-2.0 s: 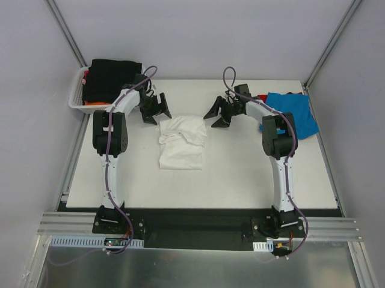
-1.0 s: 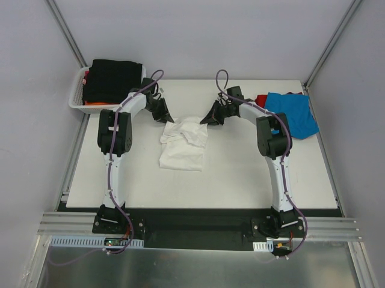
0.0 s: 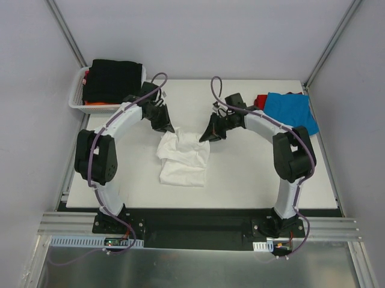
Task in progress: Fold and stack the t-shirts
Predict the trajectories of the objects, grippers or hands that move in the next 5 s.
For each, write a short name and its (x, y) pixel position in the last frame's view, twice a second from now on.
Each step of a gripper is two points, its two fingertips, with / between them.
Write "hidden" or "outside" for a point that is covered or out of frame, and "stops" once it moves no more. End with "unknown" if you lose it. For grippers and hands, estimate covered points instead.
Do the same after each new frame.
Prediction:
white t-shirt: (183, 158) (183, 167) (186, 163) (189, 160) (195, 150) (196, 148) (196, 155) (195, 164) (197, 157) (198, 153) (198, 152)
robot's left gripper: (173, 131)/(174, 131) (171, 147)/(172, 147) (176, 136)/(177, 136) (177, 131)/(178, 131) (183, 126)/(184, 126) (186, 115)/(187, 115) (183, 151)/(184, 150) (187, 145)/(188, 144) (183, 129)/(184, 129) (174, 129)/(191, 124) (169, 136)/(184, 132)
robot's right gripper: (200, 141)/(201, 141) (199, 155)/(200, 155) (202, 151)/(202, 151) (207, 142)/(207, 142) (211, 130)/(211, 130) (214, 122)/(215, 122) (207, 165)/(207, 165) (207, 148)/(207, 148) (215, 133)/(215, 133) (212, 126)/(226, 132) (213, 143)/(227, 148)

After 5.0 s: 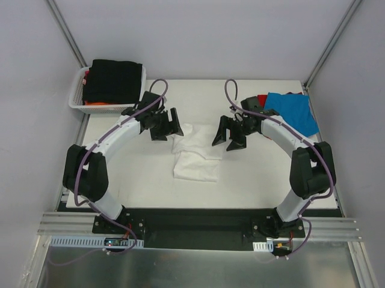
robot's left gripper: (168, 138)/(183, 134) (169, 157)/(183, 153) (175, 145)/(188, 141) (174, 147)/(188, 143) (168, 148)/(182, 144) (172, 140)/(185, 135) (172, 143)/(185, 138) (177, 143)/(190, 138) (183, 142)/(183, 142) (189, 124)/(189, 124) (189, 121)/(190, 121)
robot's right gripper: (213, 144)/(227, 149) (209, 157)/(222, 161) (206, 150)/(218, 155) (207, 150)/(219, 154) (216, 151)/(227, 156) (216, 147)/(226, 152) (215, 147)/(225, 151) (215, 145)/(223, 149) (219, 147)/(219, 147) (219, 135)/(219, 135) (224, 126)/(224, 126)

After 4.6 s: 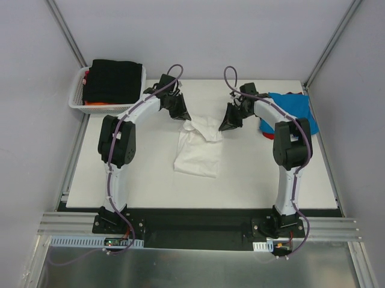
robot's left gripper: (190, 119)/(191, 118) (189, 122)/(190, 122) (186, 119)/(187, 119) (184, 125)/(185, 125) (186, 132)/(187, 132) (184, 129)/(195, 126) (178, 125)/(194, 121) (173, 120)/(189, 118) (183, 121)/(197, 118) (189, 128)/(202, 126) (187, 135)/(191, 134)
robot's right gripper: (220, 130)/(220, 130) (225, 126)/(225, 126) (224, 128)/(224, 128) (218, 136)/(218, 136) (217, 135)/(217, 135) (215, 133)/(215, 133) (215, 135)/(215, 135) (219, 140)/(219, 140) (220, 140)/(220, 140) (220, 137)/(220, 137) (217, 136)/(217, 136)

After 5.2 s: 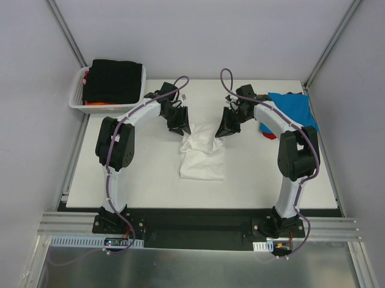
robot's left gripper: (185, 134)/(191, 133) (181, 145)/(187, 143) (177, 137)/(183, 136) (176, 139)/(181, 139) (180, 139)/(185, 138) (179, 134)/(185, 134) (180, 133)/(186, 132) (180, 138)/(185, 137) (179, 138)/(184, 138) stops

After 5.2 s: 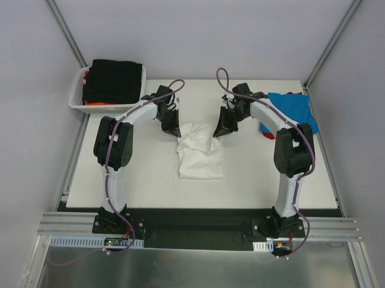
white t-shirt: (200, 151) (197, 151) (197, 154) (197, 154) (198, 154) (197, 153) (196, 154) (196, 156) (196, 157) (197, 159) (198, 162)
robot's left gripper: (180, 135)/(181, 135) (180, 136)/(181, 136) (170, 143)/(188, 139) (170, 158)/(186, 154) (174, 155)/(190, 151) (182, 145)/(184, 145) (178, 149)/(180, 148) (177, 149)/(178, 149) (180, 150)/(181, 150) (182, 149)/(183, 149) (182, 153)/(183, 153)
robot's right gripper: (214, 136)/(214, 136) (211, 141)/(211, 141) (209, 142)/(209, 142) (208, 141)/(208, 141) (209, 142)/(209, 142) (209, 140)/(209, 140) (209, 140)/(209, 140) (210, 143)/(210, 143) (210, 141)/(210, 141) (212, 141)/(212, 141) (216, 151)/(216, 151)

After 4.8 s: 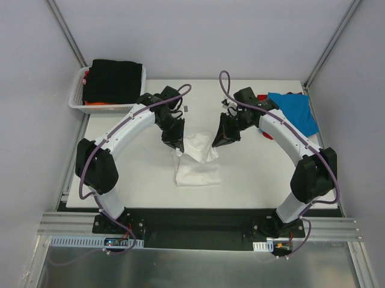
white t-shirt: (197, 160) (198, 164) (197, 172) (195, 176) (194, 180) (194, 176) (196, 157) (197, 141) (192, 132) stops
robot's left gripper: (183, 151)/(184, 151) (180, 156)/(181, 156) (168, 191)/(169, 191) (169, 192)/(190, 194) (186, 172)/(187, 172) (183, 190)/(184, 190) (190, 163)/(191, 163) (181, 148)/(182, 148) (177, 135)/(177, 135) (175, 139)/(176, 139) (167, 129)/(183, 125)
robot's right gripper: (213, 146)/(213, 146) (220, 158)/(220, 158) (223, 185)/(223, 185) (220, 183)/(222, 183) (213, 169)/(213, 169) (204, 176)/(204, 176) (204, 147)/(204, 147) (212, 140)/(212, 140) (214, 133)/(214, 133) (217, 128)/(218, 129) (228, 133)/(228, 133)

